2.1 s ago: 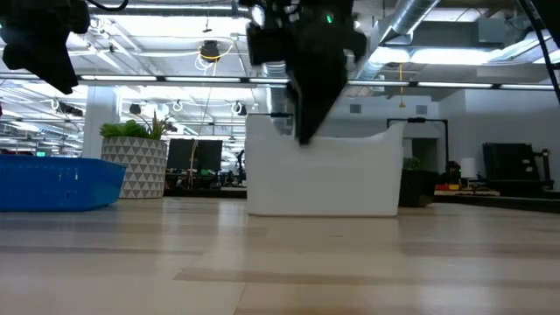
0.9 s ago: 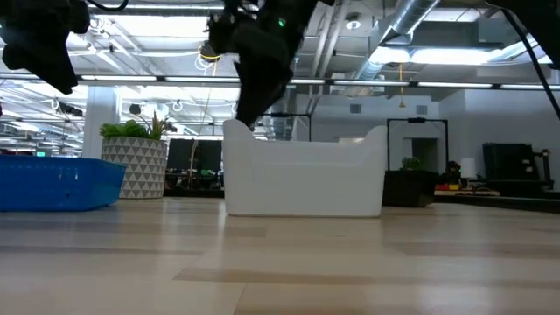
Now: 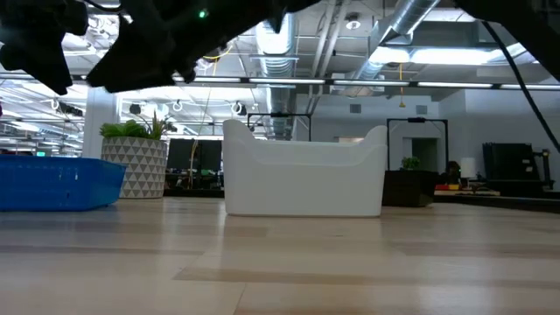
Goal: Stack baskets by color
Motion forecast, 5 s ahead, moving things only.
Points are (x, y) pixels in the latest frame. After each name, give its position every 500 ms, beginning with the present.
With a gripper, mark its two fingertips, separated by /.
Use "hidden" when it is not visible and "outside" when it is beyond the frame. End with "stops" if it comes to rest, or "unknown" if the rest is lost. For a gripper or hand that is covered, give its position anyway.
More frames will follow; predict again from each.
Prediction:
blue plastic basket: (51, 183) (51, 183) (51, 183) (51, 183) (51, 183) (52, 183) (74, 183) (153, 185) (163, 186) stops
robot's left gripper: (65, 94)/(68, 87) (65, 94)/(68, 87) (67, 102)/(69, 98) (51, 120)/(51, 120) (22, 137)/(22, 137) (5, 144)/(5, 144) (18, 168)/(18, 168) (108, 171)/(108, 171) (95, 85)/(95, 85) (87, 38)/(87, 38) (86, 38)/(86, 38)
robot's right gripper: (91, 78)/(111, 86) (71, 112)/(91, 112) (145, 8)/(156, 23) outside outside outside outside (248, 17)/(254, 29) (215, 49)/(229, 60) (188, 96)/(202, 101) (174, 159)/(189, 160)

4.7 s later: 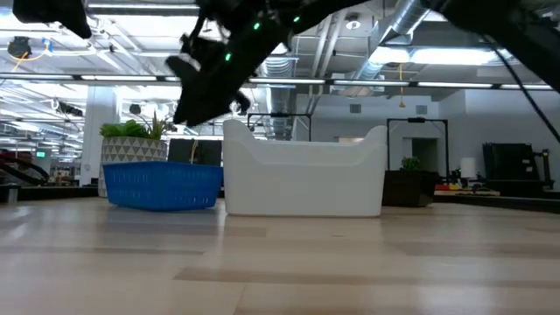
white plastic basket: (304, 179) (304, 179) (304, 179) (305, 180) (310, 180) (312, 180) stops
white plastic basket: (304, 162) (304, 162) (304, 162) (305, 162) (310, 163) (312, 163) stops
blue plastic basket: (163, 186) (163, 186) (163, 186) (164, 186) (171, 183) (183, 176) (212, 175) (205, 186) (206, 186) (208, 166) (270, 105)
robot's right gripper: (175, 121)/(190, 124) (182, 164)/(196, 164) (182, 167)/(195, 168) (187, 169)/(197, 170) (193, 171)/(194, 171) (196, 141)/(196, 141) (216, 146)/(216, 146) (217, 164)/(225, 167) (221, 193)/(231, 194) (224, 187)/(224, 187) (276, 108)/(277, 108)

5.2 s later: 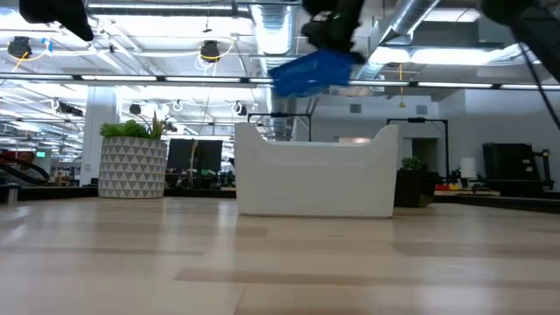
blue plastic basket: (311, 73) (313, 108) (314, 129) hidden hidden hidden hidden hidden hidden hidden hidden
robot's left gripper: (89, 39)/(89, 39) (98, 39)/(98, 39) (99, 38)/(99, 38) (99, 38)/(99, 38) (99, 38)/(99, 38) (99, 38)/(99, 38) (96, 38)/(96, 38) (76, 37)/(76, 37) outside outside outside
robot's right gripper: (323, 85)/(323, 85) (334, 104)/(334, 104) (318, 155)/(318, 155) (325, 167)/(325, 167) (325, 167)/(325, 168) (324, 172)/(328, 173) (321, 161)/(335, 166) (329, 129)/(340, 135) (348, 72)/(354, 83) (354, 64)/(359, 74) (356, 57)/(359, 68)

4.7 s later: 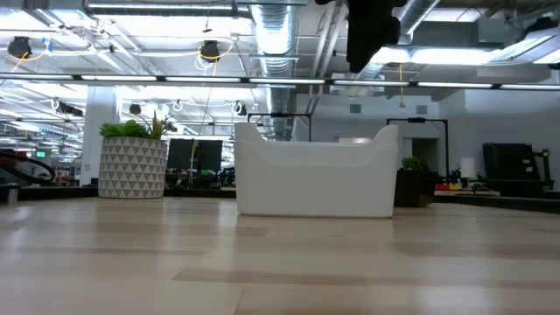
white plastic basket: hidden hidden (32, 164) (39, 164) (42, 164) (72, 168) (109, 176) (114, 177) (114, 177) (103, 167) (84, 169)
robot's left gripper: outside outside (107, 159)/(107, 159) (23, 35)/(23, 35) outside (45, 168)/(45, 168) (185, 118)/(185, 118) (46, 46)/(46, 46) outside outside outside
robot's right gripper: (352, 62)/(356, 72) (357, 50)/(360, 62) (337, 40)/(340, 54) (280, 25)/(283, 40) (282, 21)/(285, 36) (283, 16)/(285, 33) outside outside outside outside outside

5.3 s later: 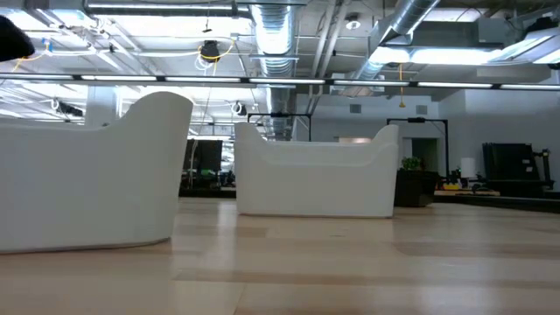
white plastic basket: (66, 179) (66, 179) (79, 179) (199, 183) (368, 187) (369, 184) (370, 184) (388, 171) (339, 49) (311, 58) (301, 87)
robot's left gripper: outside outside outside (117, 170)/(117, 170) (204, 130)/(204, 130) outside outside outside outside outside outside
robot's right gripper: outside outside/(278, 4) outside/(278, 5) outside/(274, 0) outside/(329, 26) (375, 130)/(363, 154) (391, 238)/(377, 232) (391, 219)/(389, 218) outside (303, 81)/(303, 81) (319, 121)/(319, 121)

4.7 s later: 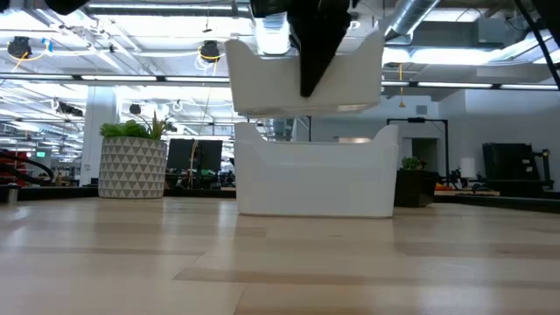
white plastic basket: (316, 180) (306, 181) (296, 181) (288, 181) stops
white plastic basket: (316, 163) (306, 162) (296, 162) (289, 161) stops
white plastic basket: (304, 77) (299, 93) (293, 109) (288, 124) (288, 133) (289, 141) stops
robot's left gripper: outside outside outside outside outside outside outside outside outside outside (96, 29)/(96, 29)
robot's right gripper: (310, 96)/(310, 96) (312, 130)/(312, 130) (296, 129)/(296, 129) (291, 139)/(290, 141) (291, 75)/(290, 89) outside outside outside/(432, 2) (455, 8)/(439, 33) (446, 26)/(434, 48) (443, 45)/(432, 64)

